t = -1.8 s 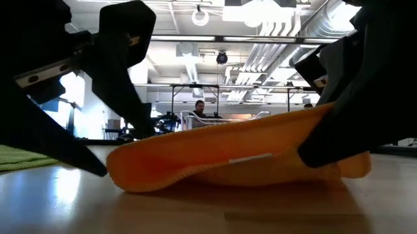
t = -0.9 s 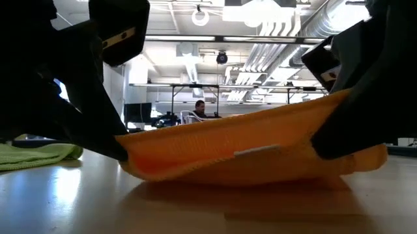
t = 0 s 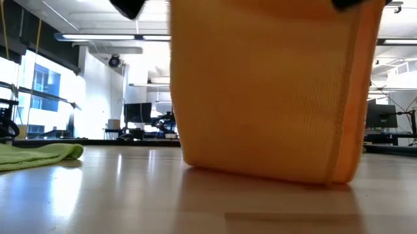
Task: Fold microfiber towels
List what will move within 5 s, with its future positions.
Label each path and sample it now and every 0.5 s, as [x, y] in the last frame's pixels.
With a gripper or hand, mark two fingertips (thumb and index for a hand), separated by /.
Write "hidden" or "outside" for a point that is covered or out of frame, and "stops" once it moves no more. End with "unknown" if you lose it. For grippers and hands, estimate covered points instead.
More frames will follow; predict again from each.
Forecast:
orange microfiber towel: [274, 84] [266, 117] [268, 144] [267, 153] [267, 153] [267, 153] [251, 154] [235, 153] stops
robot's left gripper: outside [227, 48]/[227, 48] [233, 103]/[233, 103] [208, 105]/[212, 103] [204, 129]/[204, 128] [211, 168]/[211, 168] [187, 168]/[187, 168] [166, 159]/[166, 159] [167, 159]/[167, 159] [162, 160]/[162, 160] [146, 142]/[146, 142]
robot's right gripper: [348, 8]/[348, 8] [313, 83]/[313, 83] [306, 128]/[306, 128] [305, 141]/[306, 141] [294, 140]/[294, 140] [299, 134]/[301, 128] [292, 103]/[292, 103] [248, 130]/[252, 134] [253, 142]/[258, 143] [263, 152]/[263, 152] [262, 150]/[266, 150]

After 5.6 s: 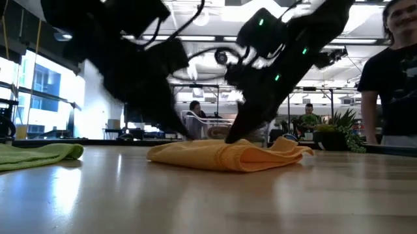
orange microfiber towel: [229, 155] [228, 154] [227, 154] [231, 154] [235, 154] [247, 154] [263, 155] [265, 155] [264, 155] [264, 155] [269, 149]
robot's left gripper: [194, 137]/[194, 137] [176, 160]/[176, 160] [181, 111]/[181, 111] [160, 157]/[160, 157] [172, 157]/[172, 157] [172, 146]/[172, 146] [204, 161]/[204, 161] [182, 131]/[181, 131] [192, 117]/[185, 116] [193, 119]/[187, 119] [223, 109]/[223, 109]
robot's right gripper: [229, 141]/[229, 141] [232, 151]/[232, 151] [239, 123]/[239, 123] [275, 160]/[275, 160] [280, 142]/[280, 142] [262, 140]/[262, 140] [268, 149]/[268, 149] [328, 126]/[321, 125] [339, 161]/[314, 144] [327, 167]/[310, 154] [326, 157]/[324, 156]

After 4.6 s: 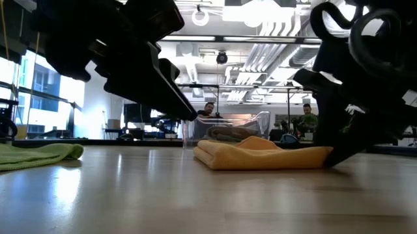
orange microfiber towel: [264, 155] [270, 148] [270, 131] [274, 131] [267, 134] [256, 133] [251, 134] [249, 135] [248, 135] [248, 138] [247, 141]
robot's left gripper: [195, 118]/[189, 117] [229, 110]/[229, 110] [227, 158]/[227, 158] [223, 110]/[223, 110] [216, 157]/[216, 157] [216, 153]/[216, 154] [198, 85]/[194, 79] [221, 80]/[222, 63] [239, 87]/[249, 72] [236, 96]/[246, 90] [218, 118]/[219, 118]
robot's right gripper: [325, 165]/[313, 156] [326, 147]/[325, 147] [321, 110]/[321, 110] [321, 94]/[321, 94] [306, 99]/[306, 99] [277, 107]/[277, 107] [271, 125]/[271, 125] [268, 124]/[268, 124] stops

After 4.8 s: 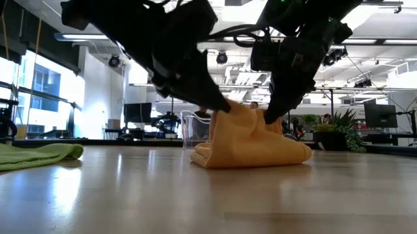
orange microfiber towel: [248, 140] [246, 143] [245, 145] [244, 147] [243, 147] [242, 148] [242, 148] [245, 148] stops
robot's left gripper: [227, 109]/[229, 109] [207, 125]/[208, 125] [200, 132]/[200, 132] [200, 131]/[201, 131] [175, 115]/[181, 115] [215, 109]/[215, 109] [217, 135]/[217, 135] [202, 138]/[202, 138] [214, 129]/[214, 129] [207, 152]/[207, 152] [208, 153]/[208, 153]
robot's right gripper: [267, 123]/[267, 123] [266, 125]/[266, 125] [259, 98]/[259, 102] [256, 143]/[256, 143] [257, 150]/[257, 150] [254, 147]/[254, 147] [252, 144]/[252, 144] [259, 151]/[259, 151] [258, 151]/[258, 151] [266, 144]/[265, 144] [282, 140]/[267, 131]

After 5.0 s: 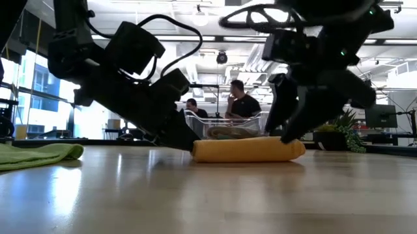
orange microfiber towel: [248, 150] [248, 150] [248, 148] [246, 137] [238, 102] [235, 97] [235, 112] [236, 119] [237, 120] stops
robot's left gripper: [208, 153]/[208, 153] [208, 153]/[208, 153] [210, 138]/[210, 138] [192, 99]/[192, 99] [177, 100]/[177, 100] [177, 102]/[177, 102] [174, 105]/[174, 105] [174, 106]/[174, 106] [174, 106]/[174, 106] [174, 107]/[174, 107] [178, 101]/[178, 101]
robot's right gripper: [282, 140]/[267, 131] [273, 164]/[260, 151] [267, 162]/[265, 161] [261, 138]/[261, 138] [245, 85]/[245, 85] [237, 89]/[237, 89] [234, 98]/[234, 98] [242, 117]/[242, 117] [247, 114]/[246, 111] [226, 109]/[227, 109] [226, 128]/[226, 128]

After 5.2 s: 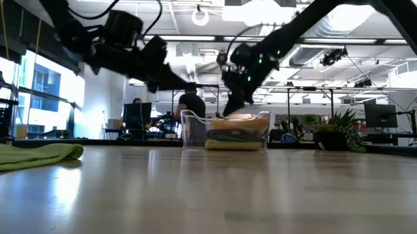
human hand on the left: outside outside [0, 68]/[5, 77] [0, 79]/[11, 88] [38, 38]/[68, 57] [16, 85]/[47, 93] [6, 68]/[37, 76] [9, 39]/[40, 50] outside outside outside
robot's left gripper: [189, 88]/[189, 88] [220, 97]/[220, 97] [220, 120]/[220, 120] [216, 121]/[216, 121] [224, 116]/[224, 116] [222, 121]/[222, 121] [217, 124]/[217, 124] [213, 103]/[213, 103] [191, 74]/[191, 74] [152, 76]/[152, 76] [72, 61]/[72, 61]
robot's right gripper: [223, 119]/[223, 119] [242, 108]/[242, 108] [247, 109]/[247, 109] [251, 123]/[251, 123] [249, 124]/[249, 124] [241, 117]/[241, 117] [239, 129]/[239, 129] [237, 116]/[237, 116] [236, 92]/[236, 92] [239, 78]/[239, 78] [240, 73]/[240, 73]

